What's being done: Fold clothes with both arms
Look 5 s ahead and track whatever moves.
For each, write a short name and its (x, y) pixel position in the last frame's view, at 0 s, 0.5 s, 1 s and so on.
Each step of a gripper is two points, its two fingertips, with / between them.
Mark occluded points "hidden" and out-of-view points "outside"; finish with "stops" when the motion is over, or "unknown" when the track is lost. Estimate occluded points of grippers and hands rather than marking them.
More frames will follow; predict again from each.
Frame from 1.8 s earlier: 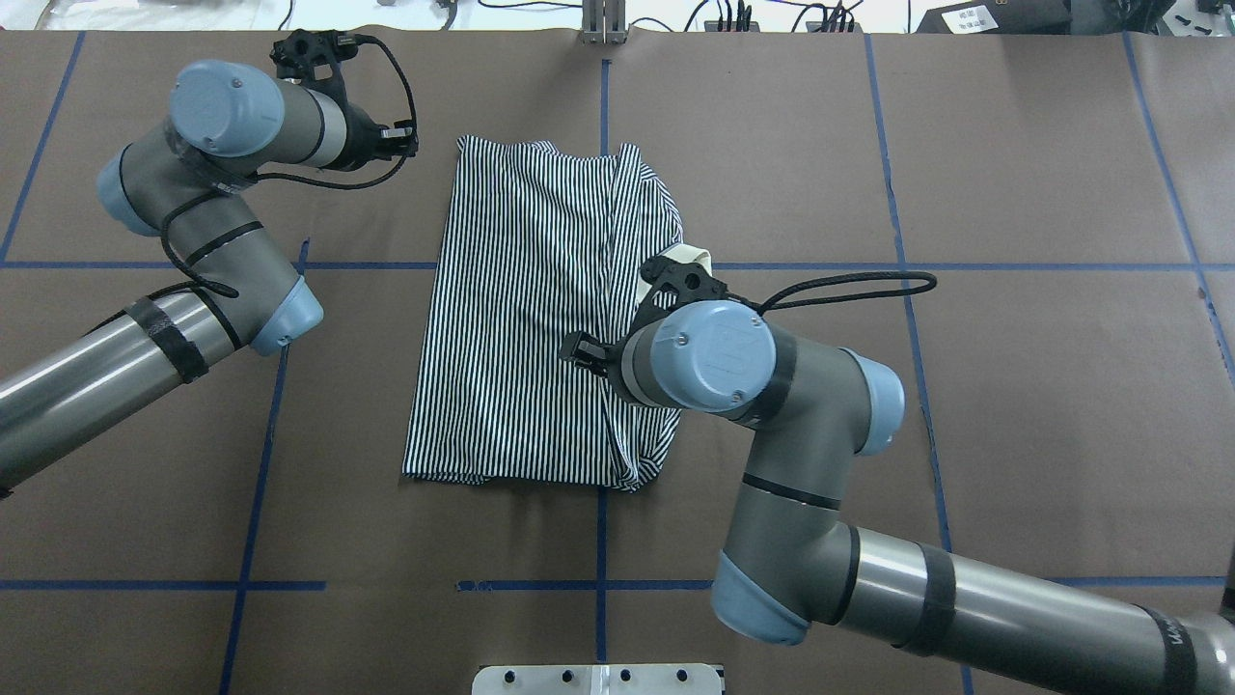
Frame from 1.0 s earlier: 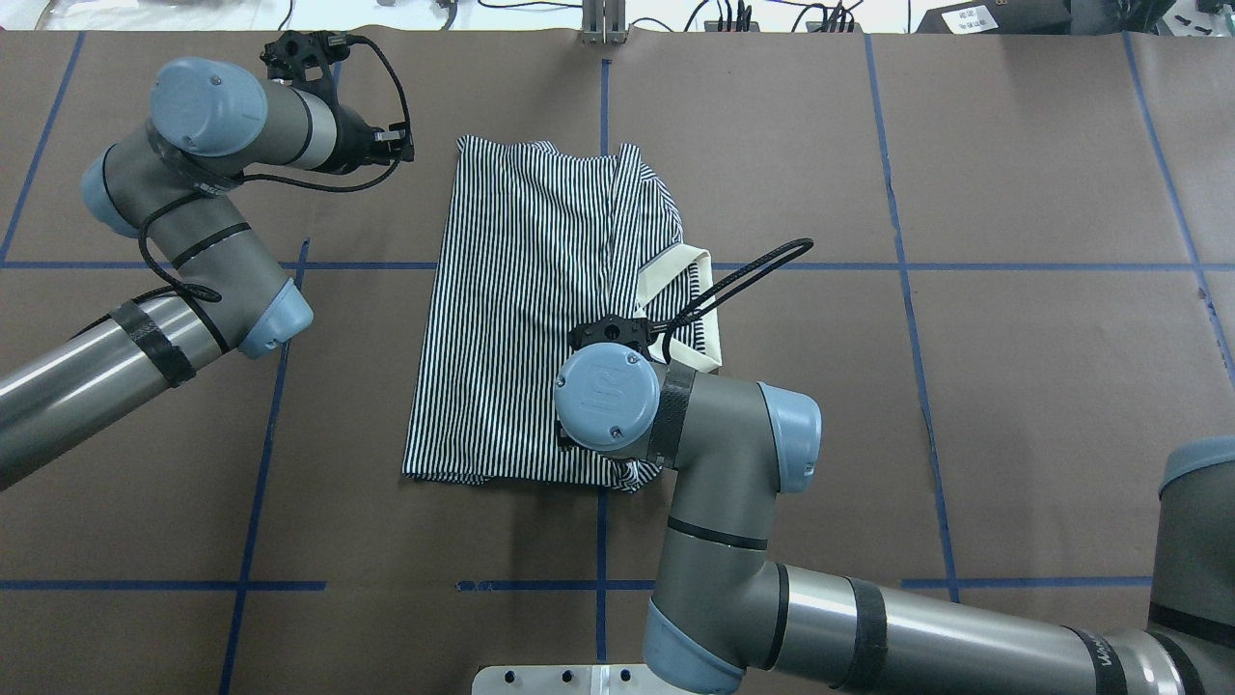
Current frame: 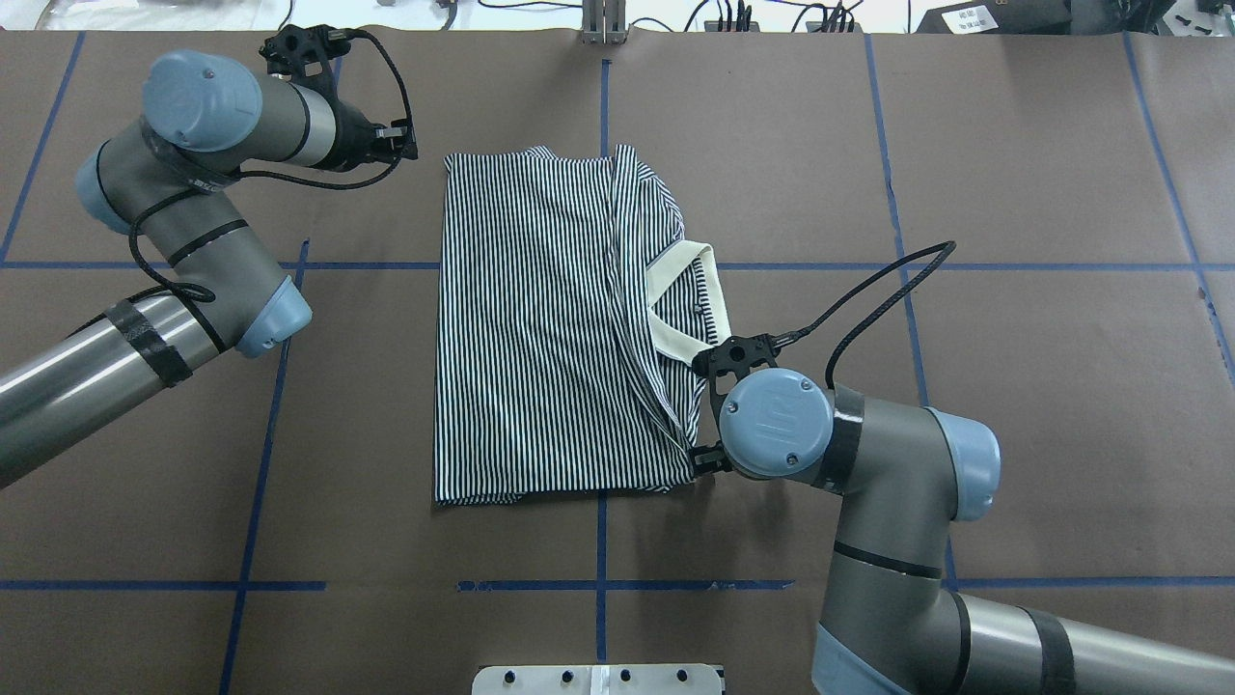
robot's left gripper: (394, 157)/(416, 152) (394, 154)/(416, 150) (388, 157)/(410, 152) (387, 157)/(409, 153) (387, 158)/(408, 153) (387, 156)/(409, 151) (385, 153)/(407, 149) (381, 151)/(403, 146) (368, 156)/(390, 151) stops
robot's right gripper: (714, 461)/(783, 443) (692, 403)/(762, 387) (620, 382)/(689, 366) (622, 393)/(689, 376) (632, 394)/(697, 377) (688, 382)/(753, 361) (750, 365)/(816, 339) (703, 325)/(770, 302) (638, 330)/(703, 312) (641, 336)/(705, 317) (649, 334)/(713, 315)

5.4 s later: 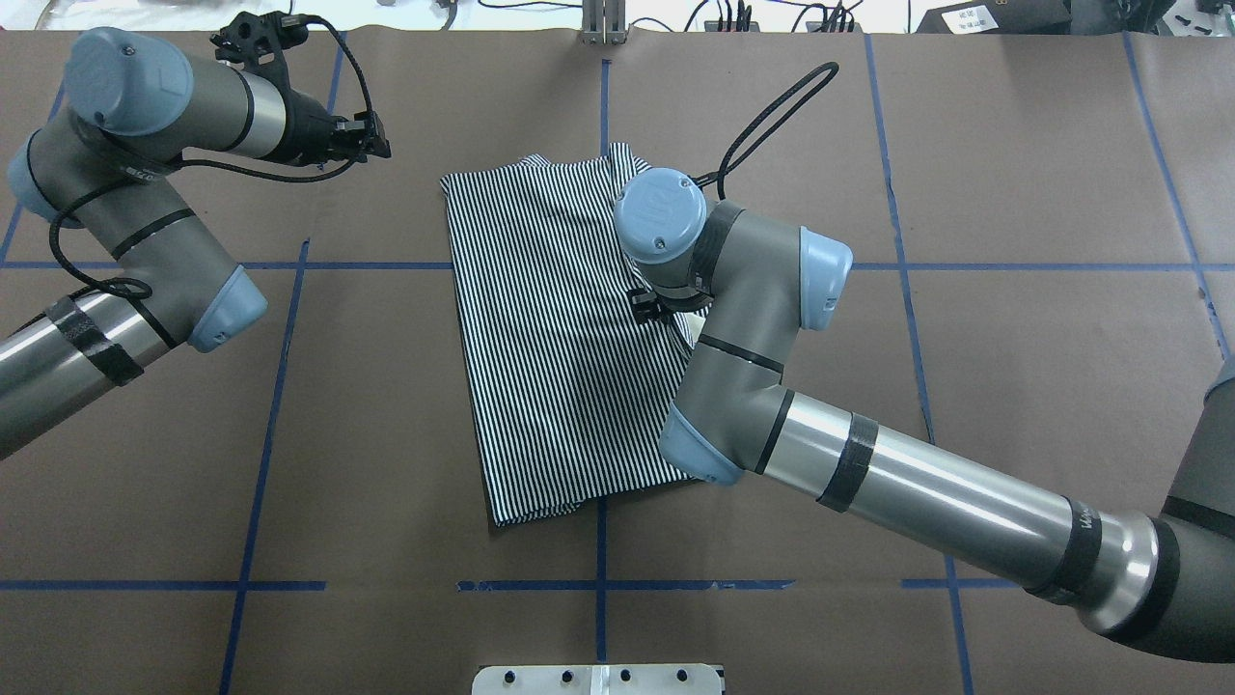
robot's left gripper: (367, 155)/(389, 150) (367, 155)/(389, 150) (367, 154)/(389, 149) (356, 163)/(378, 158) (347, 171)/(369, 166) stops
robot's right gripper: (667, 317)/(730, 297) (702, 301)/(765, 279) (721, 284)/(785, 262) (652, 247)/(719, 230) (622, 239)/(687, 224) (644, 228)/(706, 212) (714, 171)/(776, 148) (684, 167)/(751, 155) (663, 265)/(729, 280) (672, 377)/(731, 407) (678, 394)/(734, 426)

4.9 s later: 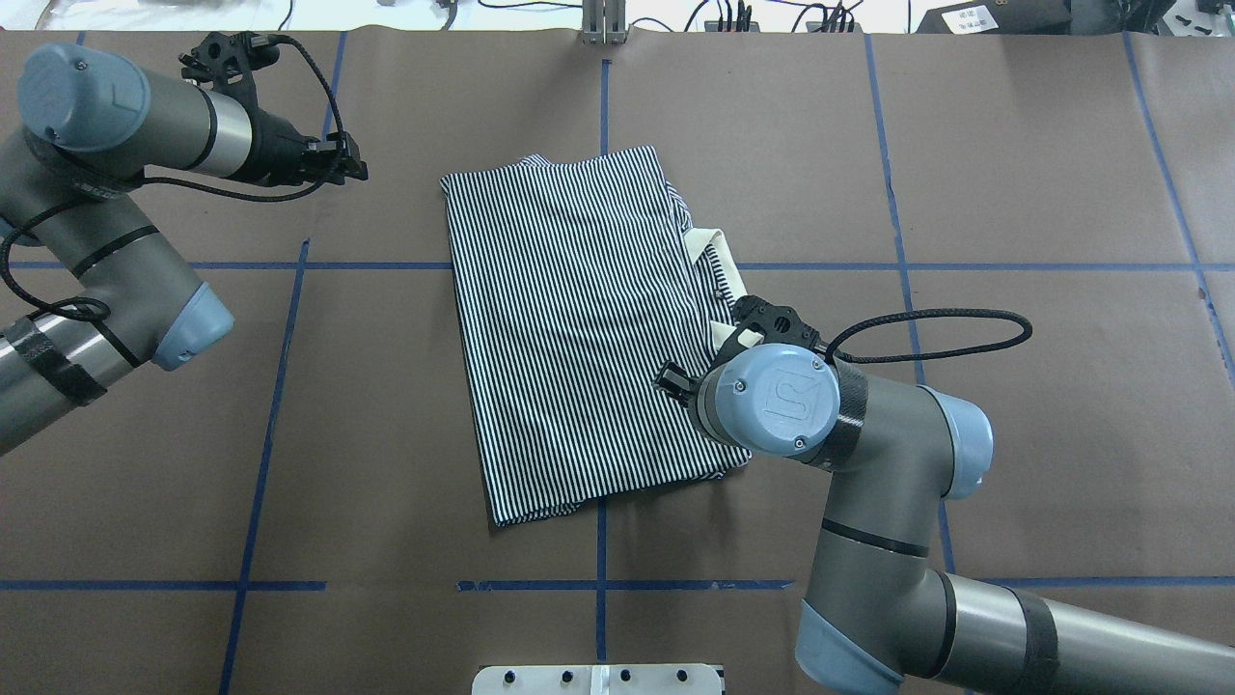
striped shirt with cream collar: (590, 334) (590, 334) (590, 334) (590, 334) (590, 334) (590, 334) (589, 343) (594, 356) stops
robot's left gripper: (345, 178)/(367, 173) (345, 178)/(367, 173) (346, 173)/(367, 168) (345, 172)/(367, 167) (346, 171)/(368, 166) (347, 170)/(370, 165) (371, 210)/(396, 197) (429, 371)/(456, 354) (454, 495)/(485, 477) (447, 535)/(479, 519) (449, 545)/(480, 530)
robot's right gripper: (676, 392)/(732, 425) (686, 400)/(741, 432) (694, 412)/(747, 442) (698, 421)/(746, 448) (718, 436)/(725, 440) (711, 437)/(714, 439) (696, 459)/(700, 461) (696, 489)/(700, 492) stops

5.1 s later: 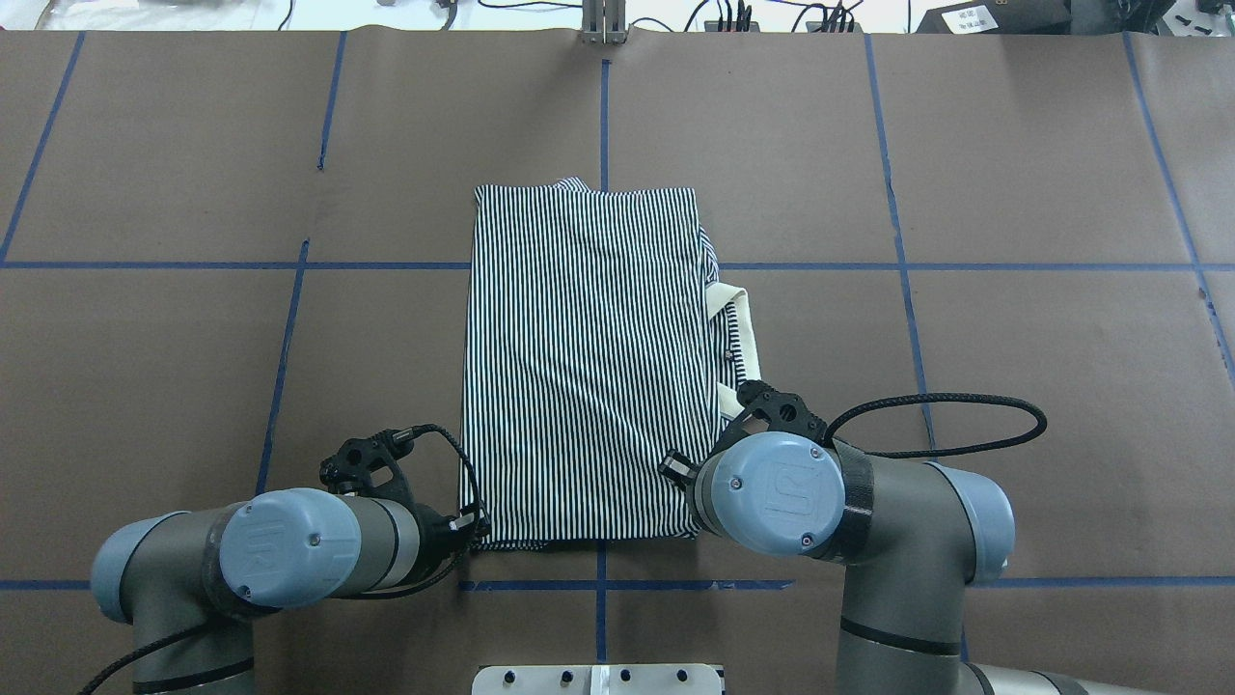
striped shirt with cream collar: (596, 363) (598, 369) (599, 375) (601, 370) (603, 325) (604, 299) stops
robot's left gripper: (450, 547)/(481, 532) (461, 546)/(483, 535) (481, 539)/(482, 538) (477, 512)/(478, 512) (467, 318)/(468, 317) (464, 268)/(465, 267) (468, 215)/(469, 215) (446, 163)/(469, 153) (505, 209)/(505, 209) (488, 221)/(488, 221) (456, 214)/(457, 214)
robot's right gripper: (701, 495)/(705, 498) (704, 496)/(708, 499) (704, 497)/(708, 499) (714, 472)/(718, 475) (705, 315)/(708, 318) (674, 241)/(677, 244) (663, 192)/(679, 206) (673, 110)/(721, 150) (665, 128)/(716, 169) (621, 249)/(633, 256) (613, 279)/(613, 279)

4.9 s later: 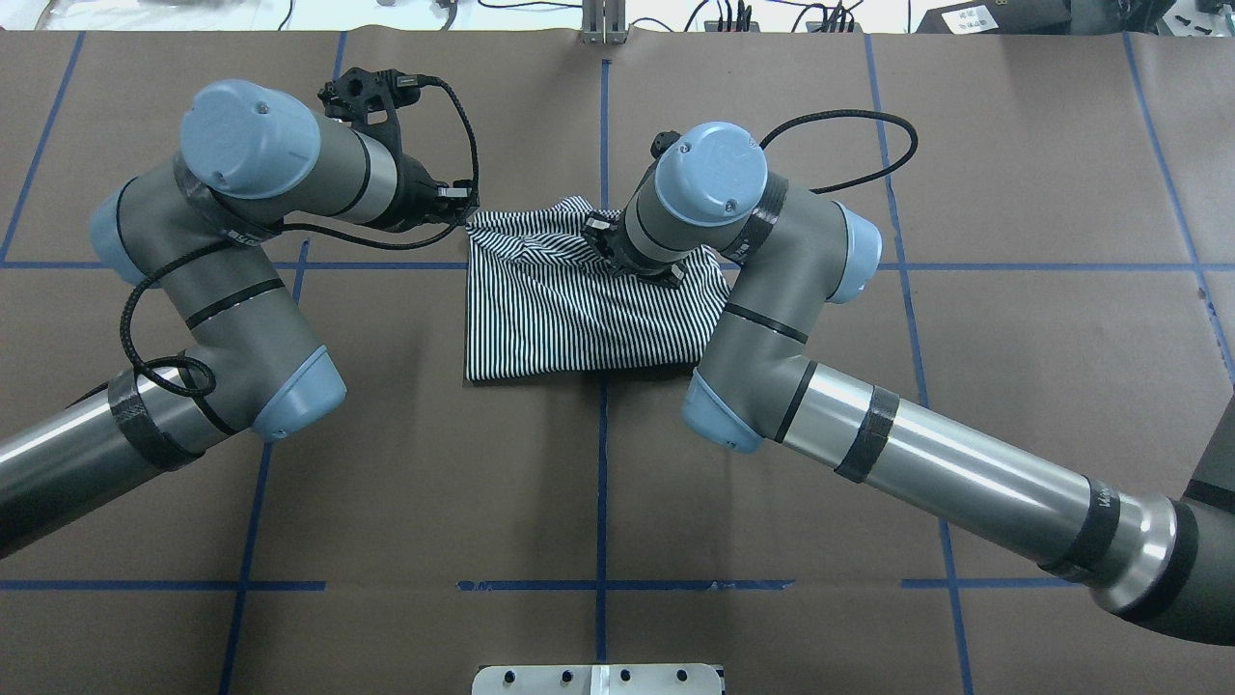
robot's left gripper: (461, 216)/(462, 216) (448, 211)/(448, 211) (436, 213)/(437, 213) (434, 219)/(435, 219) (505, 234)/(505, 234) (531, 254)/(531, 254) (537, 265)/(538, 265) (540, 268)/(541, 268) (532, 193)/(533, 193) (478, 119)/(479, 119) (275, 66)/(275, 66)
robot's right gripper: (614, 271)/(614, 271) (619, 283)/(619, 283) (632, 227)/(632, 227) (665, 119)/(665, 119) (752, 63)/(752, 63) (777, 67)/(777, 67) (776, 70)/(776, 70) (773, 71)/(773, 71) (773, 73)/(773, 73) (779, 75)/(779, 75) (943, 70)/(943, 70)

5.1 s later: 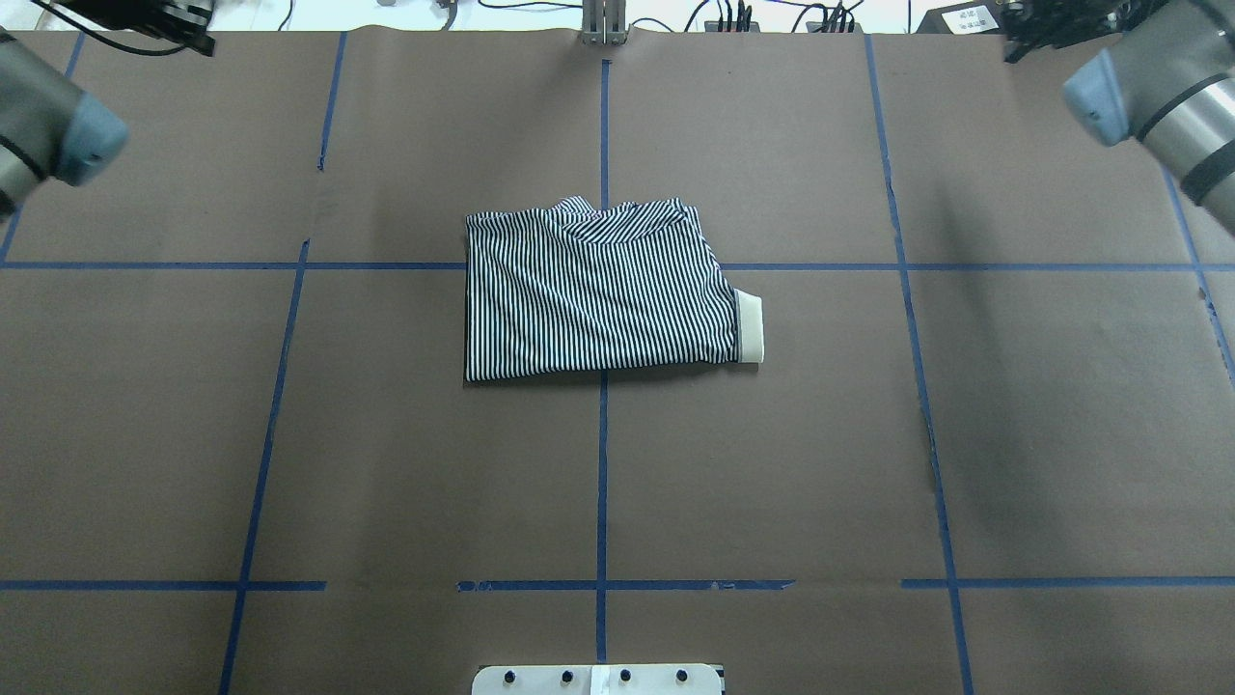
robot's left gripper: (200, 48)/(200, 48) outside outside outside outside outside outside outside outside outside outside
robot's right gripper: (1012, 55)/(1012, 55) outside outside outside outside outside outside outside outside outside outside

